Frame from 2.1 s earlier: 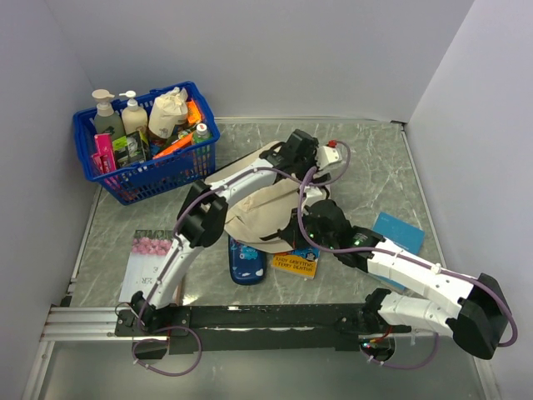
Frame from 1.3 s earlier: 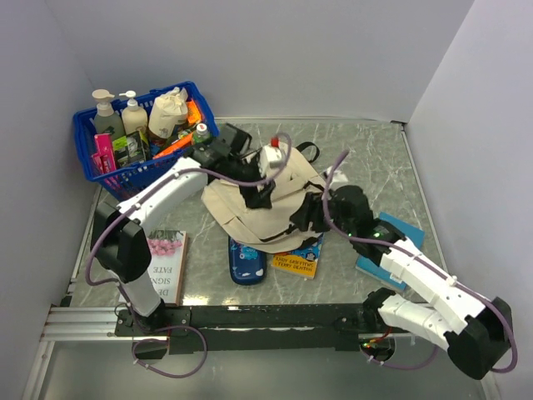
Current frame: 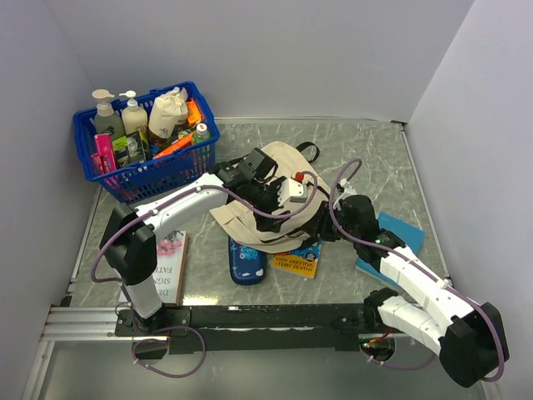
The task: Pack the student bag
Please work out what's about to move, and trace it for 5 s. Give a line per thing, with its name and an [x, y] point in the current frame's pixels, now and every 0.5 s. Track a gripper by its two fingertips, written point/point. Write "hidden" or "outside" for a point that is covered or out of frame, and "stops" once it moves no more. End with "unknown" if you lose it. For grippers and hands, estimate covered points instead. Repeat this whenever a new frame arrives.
robot's left gripper: [278, 209]/[279, 231] [278, 212]/[279, 233] [283, 218]/[283, 240] [279, 220]/[273, 247] [291, 231]/[280, 256] [300, 236]/[289, 257] [306, 230]/[301, 245] [303, 237]/[303, 237] [284, 239]/[284, 239] [244, 231]/[244, 231] [234, 227]/[234, 238]
robot's right gripper: [302, 226]/[310, 228] [298, 234]/[304, 234] [294, 233]/[303, 234] [299, 215]/[315, 220] [309, 217]/[325, 224] [315, 212]/[316, 213] [314, 210]/[314, 211] [314, 210]/[314, 210] [319, 202]/[320, 202] [314, 204]/[314, 204] [312, 201]/[312, 201]

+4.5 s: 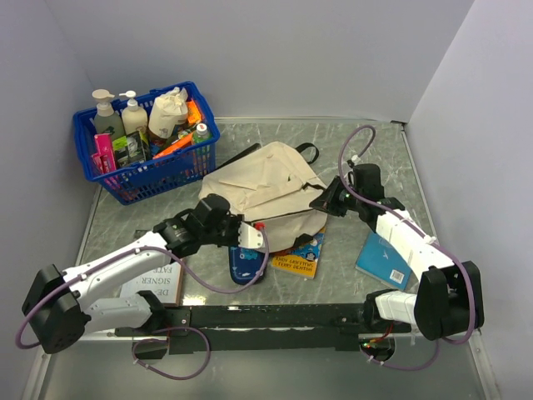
beige backpack: [265, 197] [265, 199] [264, 205] [264, 206] [263, 208] [261, 208] [262, 208] [265, 205] [264, 211] [265, 213] [264, 207]
robot's left gripper: [242, 229]/[242, 229] [234, 222]/[235, 239] [271, 207]/[274, 229] [273, 208]/[278, 228] [275, 225]/[276, 238] [272, 216]/[273, 227] [272, 214]/[272, 214] [278, 187]/[278, 187] [271, 189]/[271, 189] [266, 188]/[266, 188] [265, 164]/[265, 164]
robot's right gripper: [313, 204]/[313, 204] [310, 202]/[310, 202] [297, 210]/[297, 210] [297, 210]/[297, 210] [297, 211]/[297, 211] [297, 214]/[297, 214] [294, 215]/[301, 216] [298, 235]/[306, 236] [294, 245]/[300, 245] [298, 241]/[308, 241] [302, 241]/[312, 240]

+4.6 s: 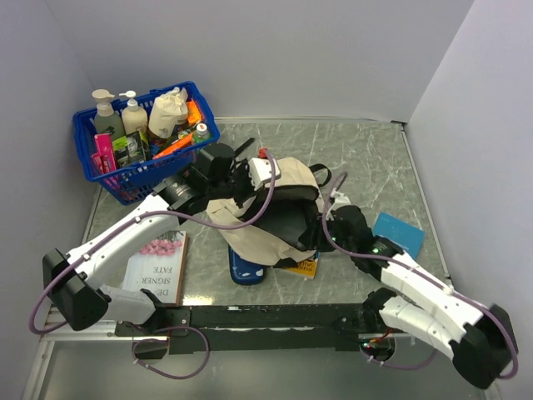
beige backpack: [265, 212] [263, 206] [263, 211] [262, 212] [259, 212] [257, 213] stops
yellow Treehouse book: [300, 246] [300, 246] [300, 246] [300, 246] [300, 246] [300, 246] [297, 244] [293, 243] [286, 240] [293, 237] [305, 225]
robot's left gripper: [264, 188]/[264, 188] [265, 160]/[265, 160] [255, 174]/[255, 174] [242, 183]/[242, 183] [222, 177]/[222, 177] [219, 177]/[219, 177] [222, 178]/[222, 178] [224, 179]/[224, 179] stops
robot's right gripper: [299, 238]/[310, 238] [302, 239]/[313, 238] [311, 238]/[333, 243] [308, 241]/[322, 248] [310, 236]/[325, 243] [320, 235]/[334, 244] [309, 233]/[321, 239] [305, 236]/[315, 240] [303, 235]/[311, 238] [306, 232]/[306, 232] [331, 217]/[331, 217]

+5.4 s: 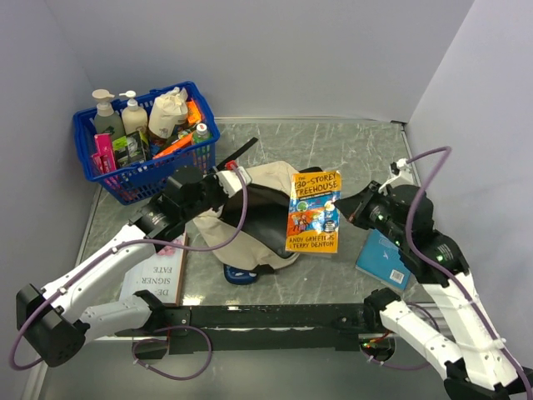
beige backpack: [252, 215] [252, 215] [248, 215] [244, 216] [241, 215] stops
yellow Treehouse book: [314, 212] [302, 241] [292, 231] [282, 221] [268, 210] [255, 200] hidden hidden hidden hidden hidden
robot's left gripper: [231, 182]/[231, 182] [236, 183]/[236, 183] [245, 201]/[245, 201] [254, 220]/[254, 220] [256, 222]/[256, 222] [258, 219]/[258, 219] [259, 218]/[259, 218] [259, 216]/[259, 216] [257, 219]/[257, 219] [218, 176]/[226, 188] [139, 218]/[153, 222]
robot's right gripper: [337, 202]/[337, 202] [322, 226]/[322, 226] [309, 225]/[309, 225] [304, 204]/[304, 204] [290, 192]/[290, 192] [264, 185]/[264, 185] [285, 208]/[285, 208] [293, 186]/[309, 200] [362, 203]/[377, 227] [285, 197]/[310, 202] [198, 227]/[218, 218]

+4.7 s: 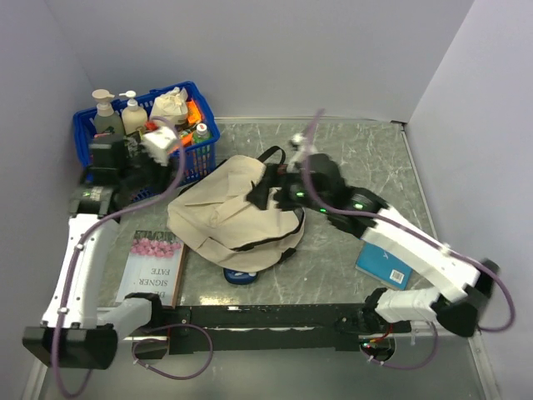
white book with pink flowers: [152, 268] [152, 268] [152, 268] [159, 268] [144, 252] [141, 221] [179, 204] [209, 214] [216, 218] [217, 217] [240, 205]
robot's left gripper: [172, 167]/[184, 177] [134, 235]/[147, 239] [124, 256]/[139, 258] [134, 258]/[143, 261] [142, 250]/[142, 250] [148, 204]/[148, 204] [178, 185]/[178, 185] [205, 201]/[205, 201] [212, 210]/[212, 210] [214, 207]/[214, 207] [215, 180]/[217, 210]
robot's right gripper: [247, 197]/[272, 196] [192, 233]/[211, 224] [186, 251]/[204, 242] [182, 252]/[200, 243] [184, 252]/[201, 243] [198, 212]/[213, 198] [232, 225]/[239, 197] [250, 223]/[255, 188] [252, 219]/[256, 187] [245, 230]/[241, 200] [240, 217]/[241, 203]

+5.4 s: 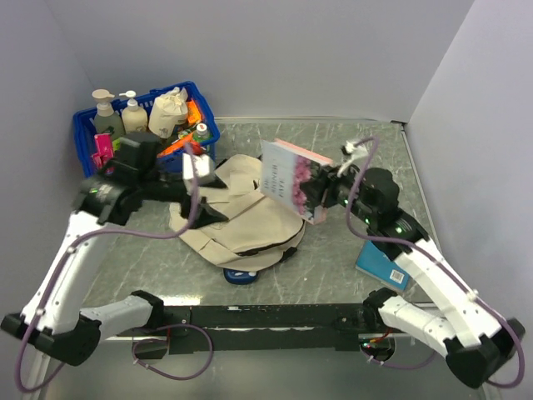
white book with pink flowers: [295, 181] [348, 196] [354, 205] [349, 213] [324, 227] [300, 232] [292, 220] [282, 209] [259, 211] stops
robot's left gripper: [227, 188]/[229, 218] [271, 227]/[268, 257] [279, 228]/[280, 258] [277, 216]/[277, 219] [273, 199]/[273, 199] [270, 193]/[271, 194] [270, 215]/[270, 216] [268, 210]/[268, 210] [270, 206]/[270, 206] [265, 205]/[265, 206] [268, 211]/[268, 212]
robot's right gripper: [300, 183]/[312, 179] [348, 197]/[362, 201] [353, 203]/[367, 207] [351, 212]/[366, 216] [332, 225]/[343, 230] [312, 226]/[321, 233] [319, 207]/[324, 216] [296, 200]/[301, 209] [262, 196]/[268, 205] [293, 204]/[299, 211] [278, 197]/[280, 205]

